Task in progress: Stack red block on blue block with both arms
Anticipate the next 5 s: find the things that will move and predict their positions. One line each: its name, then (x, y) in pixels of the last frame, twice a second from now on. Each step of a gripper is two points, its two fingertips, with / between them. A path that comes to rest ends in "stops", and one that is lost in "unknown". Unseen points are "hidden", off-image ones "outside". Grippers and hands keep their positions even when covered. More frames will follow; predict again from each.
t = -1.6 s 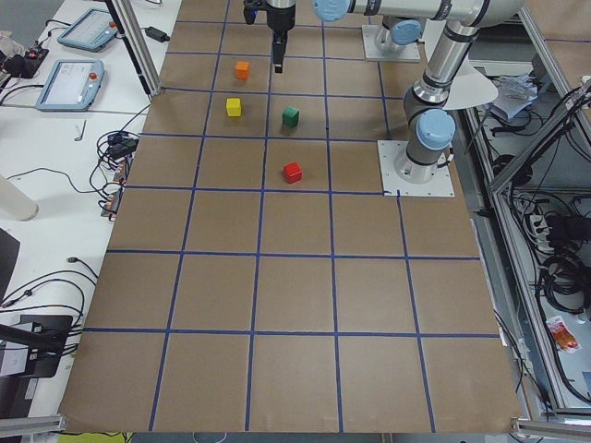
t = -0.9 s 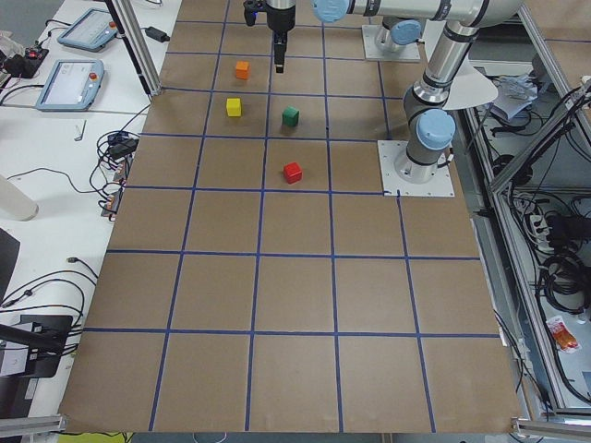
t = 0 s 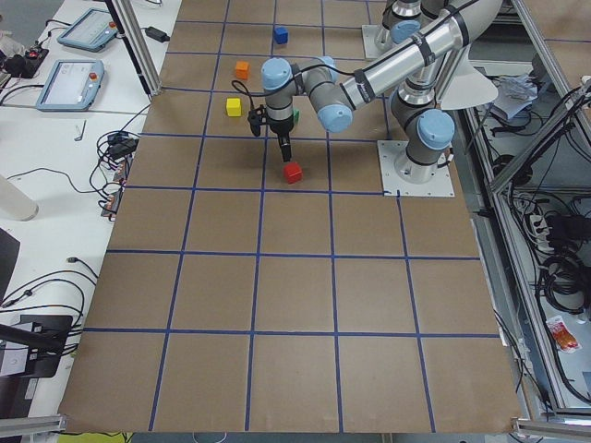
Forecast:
red block: (292, 173) (291, 172) (290, 171) (287, 162) (279, 132) (270, 102) (265, 83) (265, 85) stops
robot's left gripper: (287, 159)/(283, 140) (293, 175)/(289, 156) (295, 180)/(292, 164) (284, 166)/(284, 155) (268, 115)/(271, 105) (266, 91)/(270, 81) (267, 89)/(270, 80) (267, 92)/(271, 79) (261, 83)/(267, 67) (271, 79)/(278, 62) (271, 67)/(277, 49)
robot's right gripper: outside outside outside outside outside outside outside outside (280, 1)/outside (267, 12)/(270, 2) (257, 43)/(262, 33)

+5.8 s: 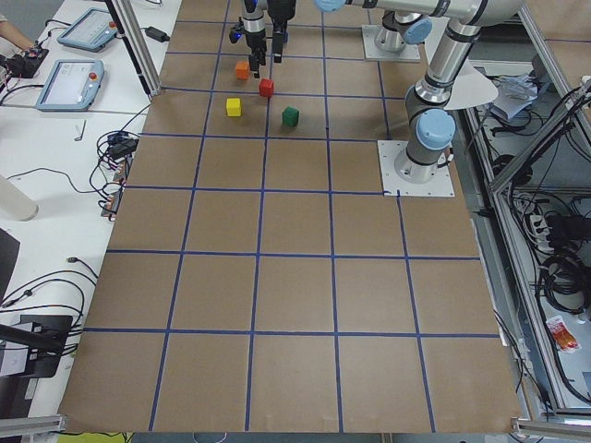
red block: (266, 88) (266, 88) (266, 88) (266, 87) (261, 51) hidden hidden hidden (279, 23) hidden hidden
robot's right gripper: (260, 80)/(266, 68) (263, 91)/(269, 79) (264, 92)/(269, 82) (264, 89)/(267, 82) (257, 58)/(261, 51) (263, 21)/(264, 14) (277, 11)/(275, 6) (280, 20)/(277, 15) (280, 24)/(277, 18) (282, 26)/(279, 21) (284, 28)/(280, 22)

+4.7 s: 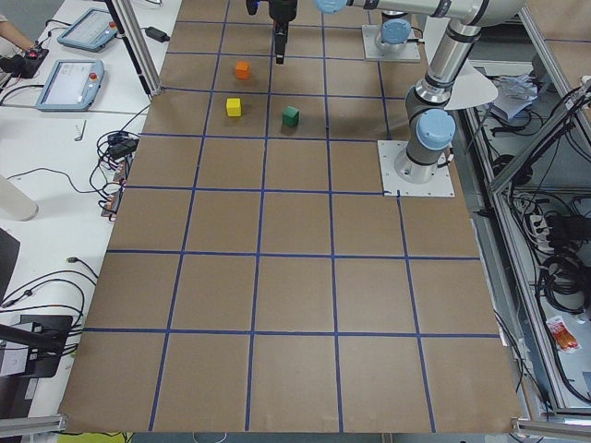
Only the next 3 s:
robot's right gripper: (283, 27)/(280, 22) (283, 28)/(279, 20) (278, 16)/(273, 6) outside outside outside outside

